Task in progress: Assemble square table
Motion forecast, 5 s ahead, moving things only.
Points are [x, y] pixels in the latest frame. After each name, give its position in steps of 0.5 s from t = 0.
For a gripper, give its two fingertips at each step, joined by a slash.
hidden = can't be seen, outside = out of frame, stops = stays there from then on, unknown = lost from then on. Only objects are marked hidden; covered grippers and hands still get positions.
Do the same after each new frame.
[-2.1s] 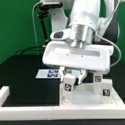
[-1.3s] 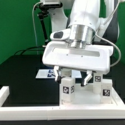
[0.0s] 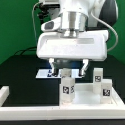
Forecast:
gripper: [58, 74]/[79, 76] [50, 74]/[70, 76] [50, 74]/[70, 77] [57, 82]/[77, 85] [60, 83]/[73, 85] [63, 83]/[70, 85] [63, 83]/[62, 86] [66, 81]/[67, 86] [66, 82]/[77, 87] [60, 87]/[80, 90] [66, 88]/[74, 90]

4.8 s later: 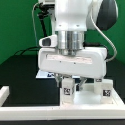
gripper: [62, 87]/[78, 90] [66, 88]/[73, 90] [69, 89]/[70, 91] [75, 90]/[72, 92] [70, 86]/[76, 90] [64, 88]/[78, 91] [62, 87]/[76, 89] [66, 87]/[71, 89] [72, 89]/[68, 92] [69, 86]/[70, 91] [63, 87]/[74, 91]

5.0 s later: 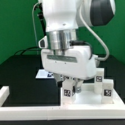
gripper: [63, 87]/[74, 91] [61, 88]/[80, 91] [65, 88]/[71, 90] [69, 87]/[67, 91] [72, 87]/[69, 91] [69, 86]/[75, 93] [60, 87]/[78, 90] [61, 88]/[73, 90] [63, 88]/[68, 91] [65, 87]/[63, 91] [67, 87]/[62, 91]

